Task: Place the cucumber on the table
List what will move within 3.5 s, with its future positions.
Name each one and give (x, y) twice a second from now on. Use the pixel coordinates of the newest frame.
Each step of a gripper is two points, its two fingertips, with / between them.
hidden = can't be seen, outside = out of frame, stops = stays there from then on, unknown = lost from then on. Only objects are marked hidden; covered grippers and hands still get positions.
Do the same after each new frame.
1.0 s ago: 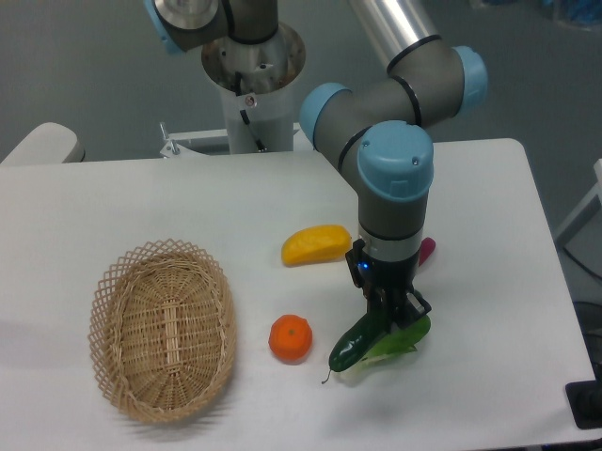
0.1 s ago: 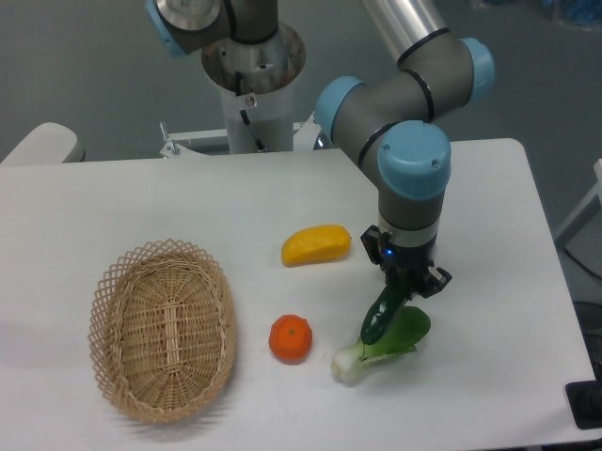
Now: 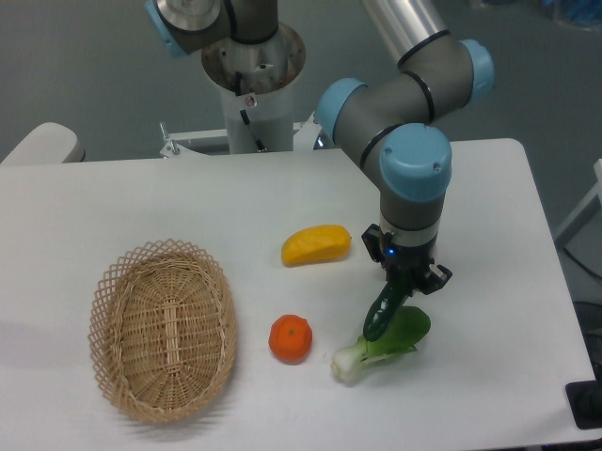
dark green cucumber: (389, 302) (391, 284) (376, 270) stops
gripper: (407, 286)/(400, 282) (411, 267)/(404, 263) (389, 251)/(383, 247) (388, 257)/(372, 245) (412, 272)/(371, 243) (414, 304)/(368, 270) (446, 309)/(400, 272) (498, 280)/(460, 237)

